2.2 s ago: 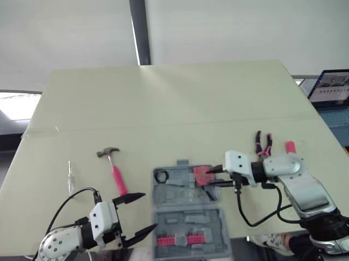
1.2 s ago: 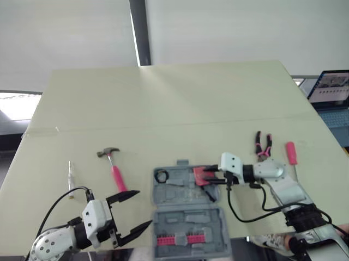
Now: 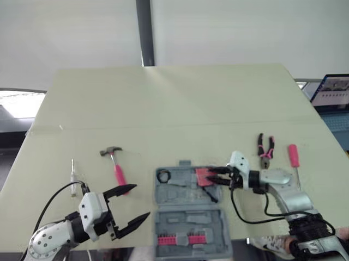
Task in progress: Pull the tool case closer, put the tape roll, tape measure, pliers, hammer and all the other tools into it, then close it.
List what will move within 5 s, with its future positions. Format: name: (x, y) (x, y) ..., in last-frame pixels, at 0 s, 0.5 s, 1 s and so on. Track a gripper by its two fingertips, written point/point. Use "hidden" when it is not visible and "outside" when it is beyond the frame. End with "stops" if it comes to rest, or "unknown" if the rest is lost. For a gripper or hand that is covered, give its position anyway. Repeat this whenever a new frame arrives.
black and pink pliers: (266, 152) (266, 152) (266, 152) (266, 152) (266, 152) (266, 152) (265, 151) (263, 149) (243, 146) (208, 166) (186, 183)
left gripper: (137, 185)/(151, 212) (124, 202)/(141, 223) (118, 206)/(135, 231) (132, 196)/(147, 222) (146, 185)/(159, 214) (153, 181)/(165, 210) (152, 182)/(165, 213) (152, 182)/(165, 213) (145, 180)/(158, 209) (133, 188)/(144, 218) (123, 195)/(135, 225)
right gripper: (208, 170)/(206, 178) (243, 200)/(236, 213) (256, 206)/(245, 226) (264, 188)/(248, 201) (272, 171)/(251, 176) (275, 159)/(252, 160) (269, 157)/(256, 158) (265, 156)/(258, 157) (252, 153)/(248, 156) (224, 168)/(223, 174) (204, 181)/(203, 187)

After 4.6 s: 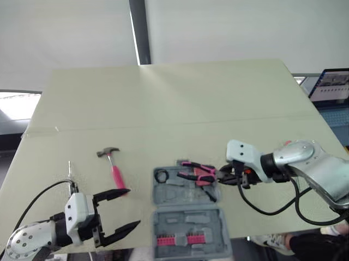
black and pink pliers: (201, 172) (183, 186) (176, 193) (176, 194) (176, 195) (176, 195) (176, 195) (176, 195) (176, 196) (176, 197) (176, 198)
left gripper: (130, 190)/(141, 220) (121, 197)/(134, 226) (119, 201)/(132, 230) (120, 202)/(134, 232) (122, 203)/(135, 233) (123, 203)/(136, 232) stops
right gripper: (218, 172)/(218, 179) (200, 183)/(200, 189) (192, 188)/(192, 194) (191, 190)/(191, 196) (189, 189)/(189, 197) (181, 180)/(185, 199) (182, 189)/(183, 197) (182, 192)/(182, 197) (181, 193)/(182, 197) (182, 194)/(182, 199) (182, 195)/(183, 201)

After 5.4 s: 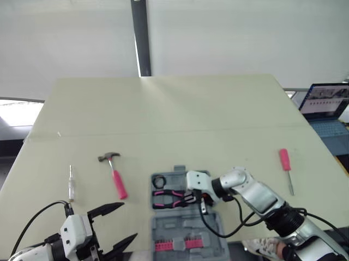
grey tool case: (188, 214) (188, 214) (188, 214) (188, 214) (188, 214) (188, 214) (188, 214) (188, 214) (189, 213) (191, 210) (193, 206)
pink tape measure: hidden hidden hidden (202, 178) (202, 178) (202, 178) (202, 178) (202, 178) (204, 177) (205, 175) (206, 170)
black and pink pliers: (176, 199) (176, 199) (177, 197) (178, 196) (178, 196) (178, 196) (178, 196) (178, 196) (179, 195) (180, 192) (181, 187)
left gripper: (124, 203)/(138, 233) (127, 205)/(140, 234) (131, 196)/(144, 223) (128, 193)/(142, 219) (118, 201)/(133, 226) (118, 206)/(133, 227) (131, 208)/(139, 220) (144, 210)/(146, 213) (155, 208)/(156, 210) (158, 205)/(160, 206) (161, 200)/(162, 202)
right gripper: (182, 196)/(183, 201) (182, 196)/(183, 201) (195, 185)/(196, 189) (225, 183)/(223, 192) (257, 192)/(250, 213) (256, 195)/(249, 214) (242, 199)/(239, 209) (228, 202)/(228, 205) (222, 205)/(222, 207) (219, 203)/(220, 204) (218, 196)/(219, 198)

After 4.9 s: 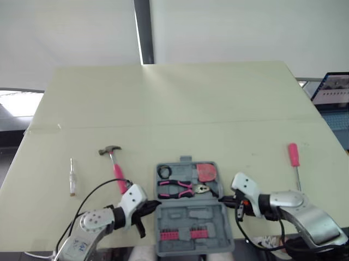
grey tool case: (193, 208) (194, 197) (193, 195) (192, 192) (192, 189) (191, 188) stops
pink tape measure: (206, 172) (204, 162) (203, 161) (204, 159) (205, 158) stops
black and pink pliers: (181, 189) (182, 179) (181, 178) (181, 176) (181, 173) stops
left gripper: (160, 202)/(161, 203) (161, 192)/(162, 194) (161, 191)/(162, 192) (161, 187)/(162, 189) (161, 184)/(162, 186) (161, 182)/(162, 184) (160, 181)/(161, 183) (158, 181)/(159, 182) (146, 183)/(150, 186) (112, 200)/(126, 212) (105, 213)/(127, 231)
right gripper: (218, 199)/(219, 201) (218, 186)/(219, 188) (216, 184)/(217, 186) (216, 183)/(217, 184) (216, 181)/(217, 183) (215, 180)/(216, 182) (214, 180)/(215, 182) (216, 179)/(217, 181) (231, 182)/(231, 185) (244, 194)/(240, 206) (251, 190)/(244, 210)

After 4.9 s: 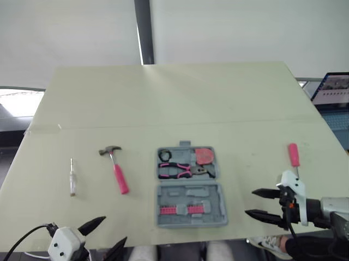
clear tester screwdriver: (71, 179) (71, 179) (71, 179) (71, 179) (71, 179) (72, 179) (73, 178) (75, 176) (84, 177) (103, 181) (123, 185)
left gripper: (106, 216)/(127, 237) (104, 202)/(128, 211) (88, 192)/(112, 192) (62, 184)/(88, 179) (62, 180)/(89, 176) (65, 177)/(91, 173) (69, 176)/(86, 174) (73, 176)/(82, 174) (83, 176)/(87, 177) (104, 180)/(107, 182) (124, 183)/(126, 187)
right gripper: (251, 192)/(244, 212) (250, 181)/(244, 205) (242, 171)/(240, 201) (239, 168)/(236, 196) (241, 170)/(238, 197) (242, 170)/(238, 197) (241, 171)/(236, 199) (239, 172)/(235, 200) (238, 172)/(234, 201) (237, 171)/(234, 200) (236, 170)/(233, 199)

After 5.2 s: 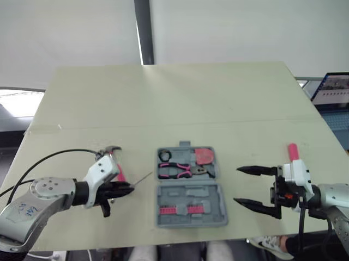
clear tester screwdriver: (130, 187) (152, 191) (171, 191) (181, 189) (186, 188) (189, 188) (190, 188) (191, 187) (190, 186) stops
left gripper: (133, 185)/(134, 189) (153, 189)/(154, 193) (169, 190)/(171, 194) (177, 187)/(178, 191) (181, 186)/(182, 190) (185, 186)/(186, 189) (186, 186)/(187, 190) (187, 185)/(188, 189) (186, 182)/(186, 194) (185, 174)/(184, 190) (183, 172)/(184, 176)
right gripper: (236, 169)/(233, 198) (238, 172)/(235, 202) (240, 176)/(237, 205) (240, 178)/(237, 208) (242, 178)/(238, 208) (244, 178)/(239, 207) stops

